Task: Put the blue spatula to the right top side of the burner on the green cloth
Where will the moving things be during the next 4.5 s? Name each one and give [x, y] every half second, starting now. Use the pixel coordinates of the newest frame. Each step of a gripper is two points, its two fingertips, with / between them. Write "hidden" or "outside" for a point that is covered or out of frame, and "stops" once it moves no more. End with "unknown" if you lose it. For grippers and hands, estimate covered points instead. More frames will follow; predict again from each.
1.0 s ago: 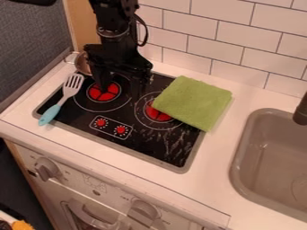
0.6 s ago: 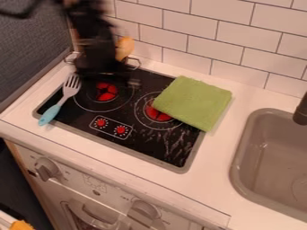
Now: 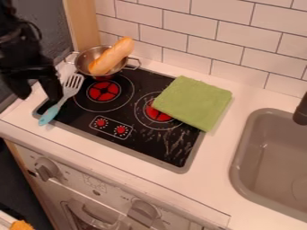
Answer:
blue-handled spatula: [62, 98] [63, 98] [63, 98] [65, 104] [107, 98] [166, 91] [180, 102] stops
black robot gripper: [24, 98]/[57, 101] [43, 113]/[68, 114] [49, 113]/[63, 117] [50, 121]/[66, 124] [92, 117]/[109, 120] [152, 107]/[168, 112] [165, 105]/[185, 111] [140, 109]/[173, 120] [106, 113]/[144, 123] [107, 113]/[144, 125]

